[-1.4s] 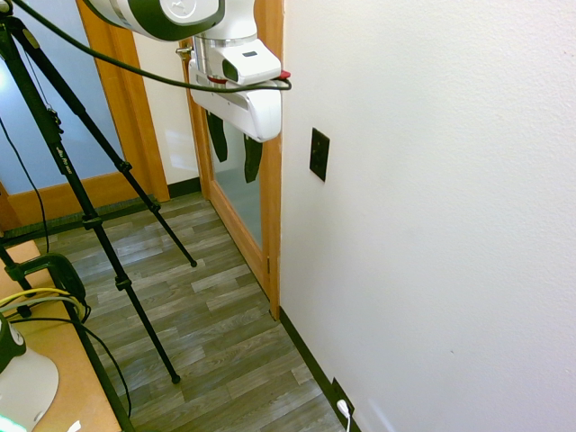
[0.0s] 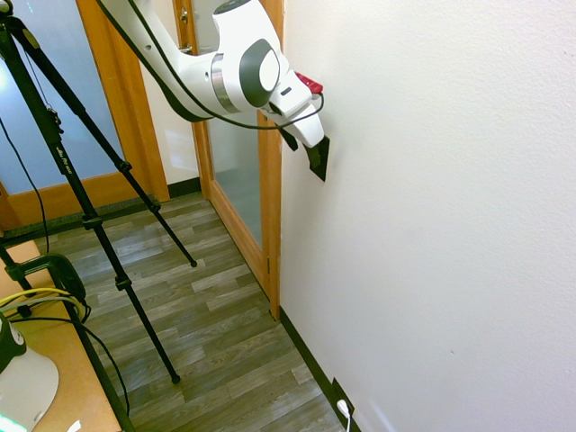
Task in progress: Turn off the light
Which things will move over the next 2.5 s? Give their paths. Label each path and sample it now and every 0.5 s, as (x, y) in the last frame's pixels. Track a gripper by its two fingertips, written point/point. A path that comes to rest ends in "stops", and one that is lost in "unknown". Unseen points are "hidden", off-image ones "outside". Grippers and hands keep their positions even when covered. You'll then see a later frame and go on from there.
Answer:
robot gripper: (295, 150)/(316, 167) (302, 151)/(316, 163) (308, 152)/(317, 159) (313, 154)/(317, 157) (313, 160)/(317, 163) (300, 159)/(303, 162)

